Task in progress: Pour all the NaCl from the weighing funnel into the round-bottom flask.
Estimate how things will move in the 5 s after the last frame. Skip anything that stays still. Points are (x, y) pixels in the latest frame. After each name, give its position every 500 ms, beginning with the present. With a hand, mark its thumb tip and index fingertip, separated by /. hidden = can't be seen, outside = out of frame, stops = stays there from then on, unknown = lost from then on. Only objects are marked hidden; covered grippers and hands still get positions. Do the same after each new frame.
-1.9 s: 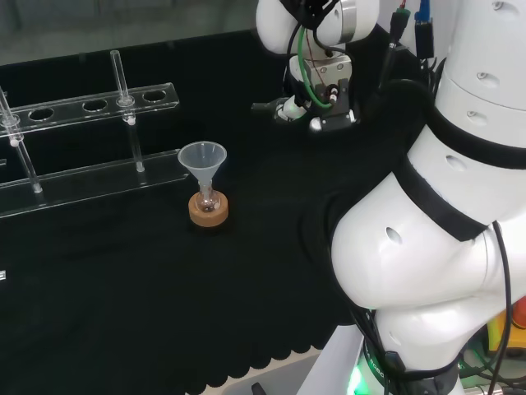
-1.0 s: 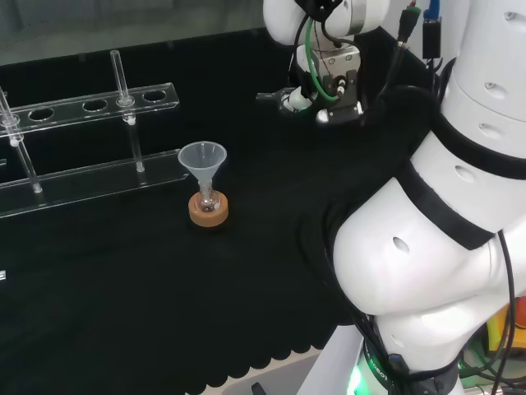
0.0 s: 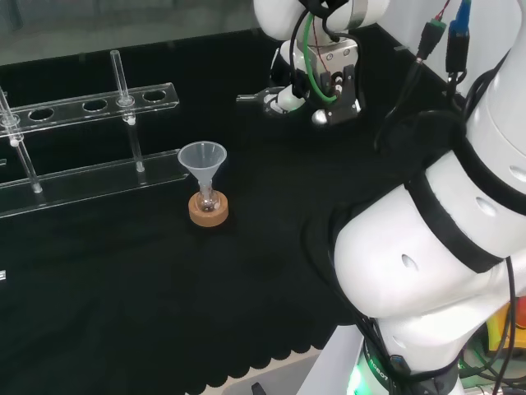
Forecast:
glass weighing funnel: (264, 100) (256, 108) (247, 118) (243, 121) (238, 123) (236, 124) (235, 123) stops
robot hand: (274, 108)/(274, 86) (268, 115)/(264, 94) (257, 128)/(254, 106) (254, 130)/(248, 108) (250, 132)/(242, 109) (247, 132)/(238, 108) (247, 131)/(237, 107) (250, 128)/(238, 105) (250, 127)/(237, 104) (250, 125)/(236, 102) (249, 126)/(233, 103)

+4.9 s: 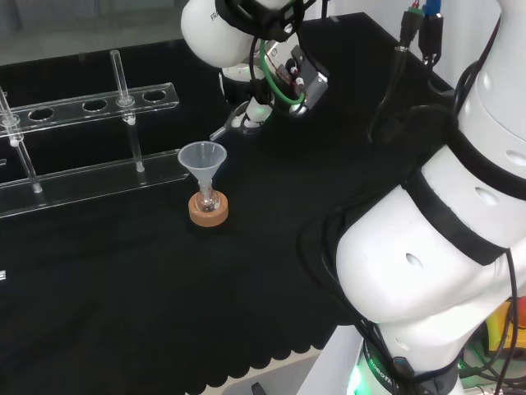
glass weighing funnel: (234, 120) (233, 120) (240, 116) (245, 113) (239, 111) (231, 117) (224, 123) stops
robot hand: (249, 126)/(233, 103) (248, 125)/(230, 104) (256, 120)/(237, 100) (261, 116)/(242, 97) (256, 114)/(236, 94) (247, 120)/(226, 101) (239, 127)/(218, 108) stops

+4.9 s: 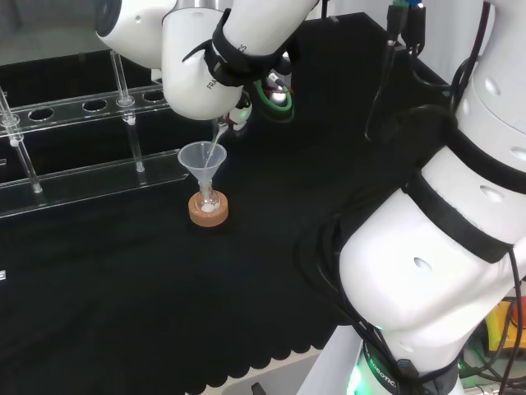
glass weighing funnel: (221, 121) (222, 121) (222, 122) hidden hidden (224, 118) hidden (223, 117) (223, 115) (223, 105) (221, 93)
robot hand: (237, 127)/(215, 108) (236, 127)/(215, 108) (236, 127)/(215, 109) (238, 126)/(217, 108) (239, 123)/(218, 106) (238, 120)/(218, 103) (239, 119)/(218, 103) (237, 117)/(217, 101) (237, 115)/(216, 98) (239, 106)/(218, 89) (239, 95)/(218, 77)

